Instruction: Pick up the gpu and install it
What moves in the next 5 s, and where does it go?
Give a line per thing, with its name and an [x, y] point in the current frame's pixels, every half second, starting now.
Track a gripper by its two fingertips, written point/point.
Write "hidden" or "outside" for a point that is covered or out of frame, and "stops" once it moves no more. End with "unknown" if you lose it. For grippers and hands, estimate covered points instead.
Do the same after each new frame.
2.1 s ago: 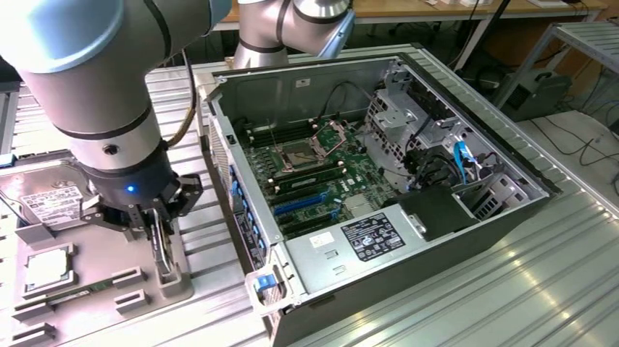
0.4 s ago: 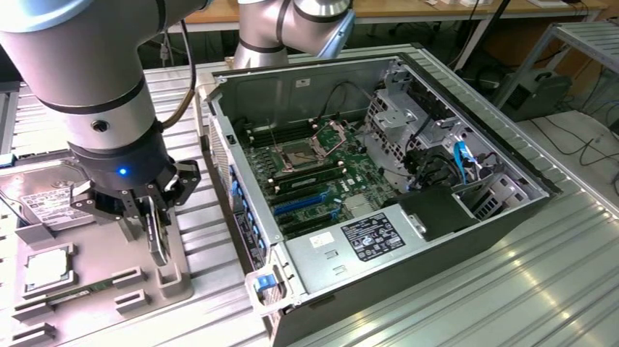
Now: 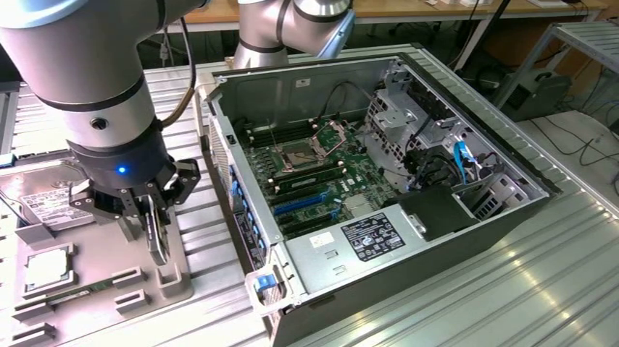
graphics card (GPU): [155, 230] [155, 230] [155, 230] [155, 229] [154, 228] [153, 226] [152, 225] [151, 221] [150, 217] [149, 215] [148, 212]
gripper: [165, 220]/[151, 224] [165, 220]/[150, 223] [165, 219]/[150, 223] [165, 219]/[150, 223] [165, 219]/[150, 223] [164, 217]/[149, 221] [163, 214]/[148, 218] [162, 211]/[147, 215] [161, 208]/[145, 212] [159, 205]/[143, 209] [158, 202]/[142, 206]

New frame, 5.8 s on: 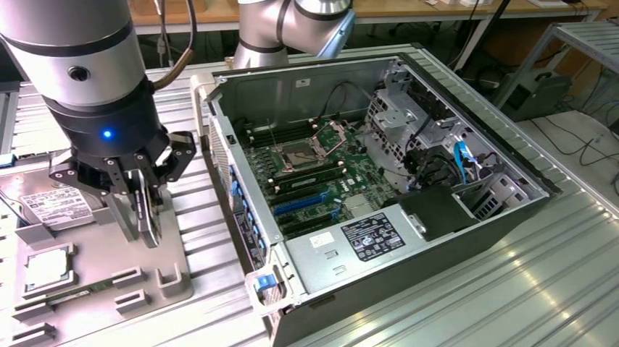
graphics card (GPU): [146, 208] [145, 205] [143, 202] [142, 199] [141, 194] [140, 190] [138, 186] [136, 180] [134, 173] [131, 166] [129, 160]
gripper: [157, 200]/[141, 203] [156, 197]/[140, 201] [155, 194]/[138, 198] [154, 190]/[137, 194] [153, 187]/[135, 191] [151, 183]/[133, 187] [150, 179]/[132, 183] [148, 175]/[130, 179] [146, 168]/[127, 172] [143, 163]/[124, 166] [142, 158]/[122, 162]

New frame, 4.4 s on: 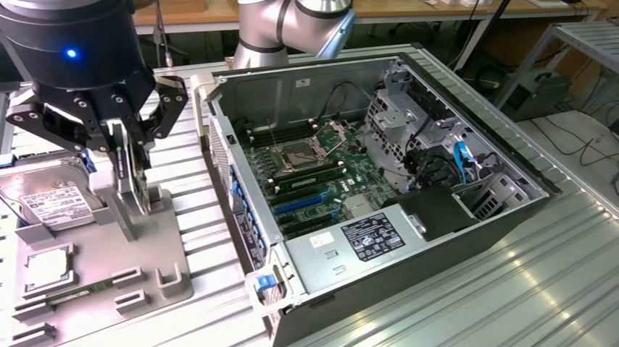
graphics card (GPU): [132, 167] [129, 161] [127, 155] [123, 148] [120, 141] [117, 134] [114, 124] [112, 119] [112, 117] [116, 116] [121, 115]
gripper: [144, 164]/[125, 167] [142, 159]/[123, 163] [140, 154]/[120, 157] [138, 147]/[117, 151] [136, 141]/[115, 145] [133, 134]/[111, 137] [129, 123]/[107, 126] [127, 117]/[104, 120] [127, 116]/[104, 120] [132, 116]/[110, 119] [137, 115]/[114, 118]

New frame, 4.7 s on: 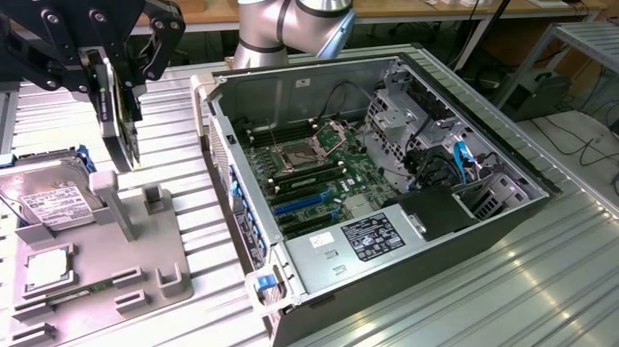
graphics card (GPU): [118, 116] [123, 114] [128, 114] [133, 113] [139, 112] [147, 111] [156, 109] [165, 108] [171, 107] [176, 106] [181, 105]
gripper: [135, 115]/[112, 119] [138, 115]/[116, 118] [143, 114]/[121, 117] [147, 113]/[125, 116] [152, 113]/[130, 116] [159, 111]/[138, 114] [165, 110]/[144, 113] [174, 109]/[154, 112] [180, 108]/[159, 111] [185, 107]/[164, 110] [190, 107]/[169, 109]

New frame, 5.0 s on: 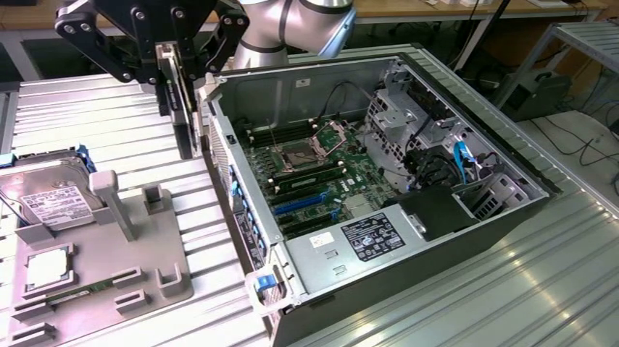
graphics card (GPU): [181, 105] [187, 104] [192, 102] [197, 101] [201, 101] [205, 100] [210, 100] [217, 99] [224, 98] [236, 98] [247, 98]
gripper: [190, 107]/[169, 109] [195, 106]/[175, 109] [199, 105]/[180, 108] [204, 104]/[185, 107] [207, 104]/[188, 107] [210, 104]/[191, 106] [215, 103]/[196, 106] [219, 102]/[200, 105] [227, 101]/[209, 104] [240, 99]/[222, 102] [249, 98]/[232, 101]

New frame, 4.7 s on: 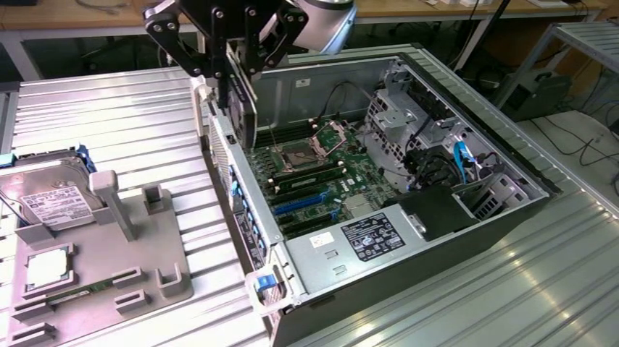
graphics card (GPU): [241, 98] [251, 98] [259, 98] [265, 98] [270, 98] [274, 98] [279, 97] [285, 97] [292, 96] [300, 96] [308, 95]
gripper: [244, 99]/[226, 102] [251, 98]/[234, 101] [257, 98]/[240, 101] [262, 97]/[245, 100] [267, 97]/[251, 100] [272, 96]/[256, 99] [275, 96]/[259, 99] [280, 95]/[264, 98] [287, 94]/[271, 97] [294, 93]/[279, 96] [302, 92]/[287, 95]

